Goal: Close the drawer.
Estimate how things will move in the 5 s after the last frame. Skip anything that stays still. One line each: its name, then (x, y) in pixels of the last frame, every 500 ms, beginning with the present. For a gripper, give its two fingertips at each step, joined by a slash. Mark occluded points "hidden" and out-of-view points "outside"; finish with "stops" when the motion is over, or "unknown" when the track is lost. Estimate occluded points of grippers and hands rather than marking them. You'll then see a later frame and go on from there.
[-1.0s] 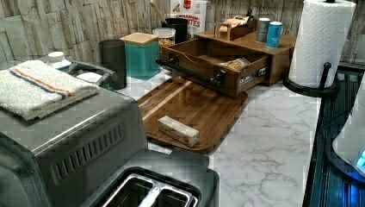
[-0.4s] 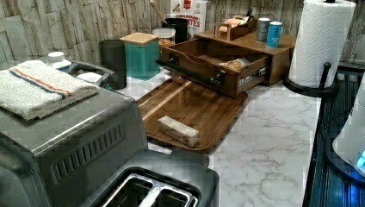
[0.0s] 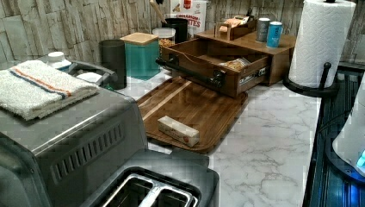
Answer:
wooden drawer with black handle: (216, 65) (216, 65) (216, 65) (216, 65) (216, 65) (216, 65) (216, 65) (221, 62) (230, 58) (243, 53) (245, 53)
black robot gripper: (159, 3)/(161, 3) (162, 19)/(164, 19) (164, 37)/(167, 37) (160, 54)/(162, 53) (162, 67)/(164, 66) (166, 79)/(169, 79) (171, 81)/(173, 81) (180, 77)/(183, 76) (193, 71)/(196, 70) (209, 63)/(211, 63) (214, 62)/(216, 61)

